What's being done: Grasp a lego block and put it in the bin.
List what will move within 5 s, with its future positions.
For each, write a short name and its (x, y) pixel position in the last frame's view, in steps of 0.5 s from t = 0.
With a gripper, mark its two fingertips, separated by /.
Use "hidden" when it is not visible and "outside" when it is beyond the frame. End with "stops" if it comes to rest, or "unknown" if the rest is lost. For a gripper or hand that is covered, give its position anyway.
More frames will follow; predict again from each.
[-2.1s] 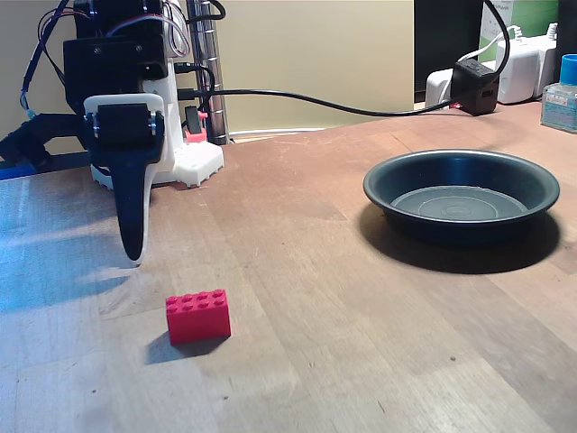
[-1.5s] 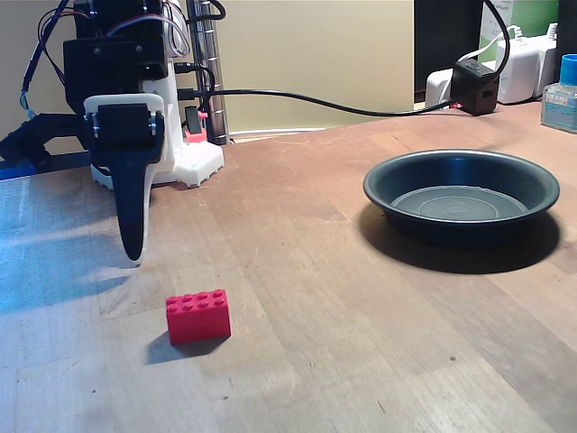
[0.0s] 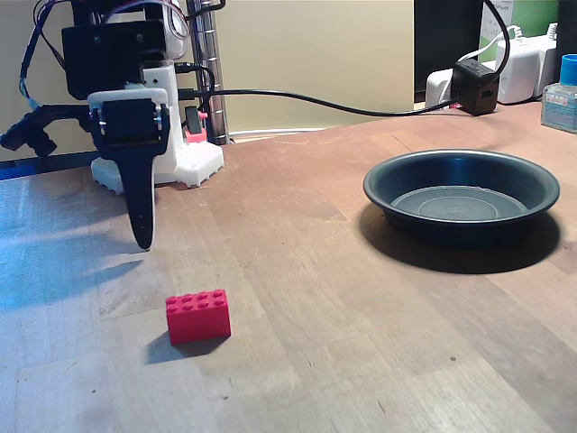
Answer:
red lego block: (198, 318) (198, 318) (198, 318) (198, 318) (198, 318) (198, 316) (197, 311) (192, 285) (200, 215) (264, 190) (323, 161)
black and white robot gripper: (145, 248)/(146, 249) (150, 206)/(150, 203) (162, 193)/(161, 189) (189, 266)/(174, 238) (206, 300)/(179, 261) (204, 324)/(179, 284) (200, 333)/(180, 299) (194, 304)/(179, 282) (200, 231)/(188, 214) (263, 204)/(254, 189) (322, 175)/(313, 162)

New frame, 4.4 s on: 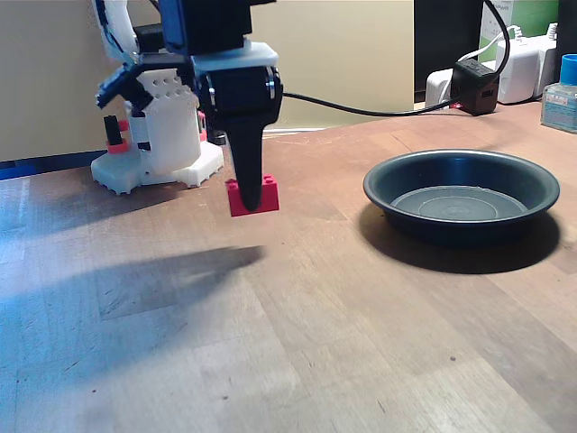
red lego block: (252, 196) (311, 167) (370, 138) (402, 153) (420, 177) (413, 196) stops
black and white robot gripper: (252, 210)/(243, 195) (310, 181)/(301, 167) (369, 151)/(360, 140) (399, 166)/(391, 154) (419, 188)/(410, 173) (420, 195)/(410, 173) (411, 177)/(404, 157) (373, 123)/(361, 111) (302, 152)/(291, 143) (224, 204)/(217, 198) (162, 246)/(158, 243)

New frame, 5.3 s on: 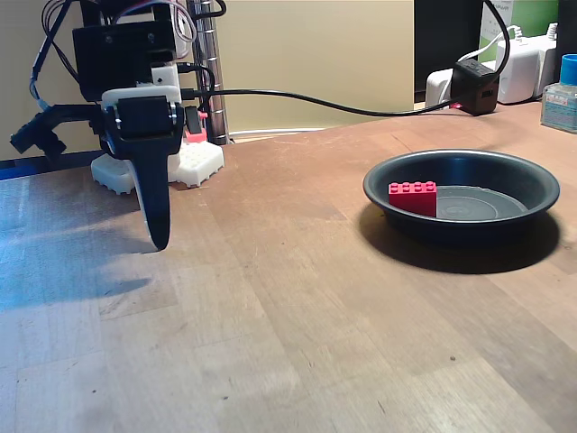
black and white robot gripper: (160, 249)/(158, 249) (164, 247)/(161, 253) (163, 245)/(161, 250) (150, 247)/(151, 251) stops

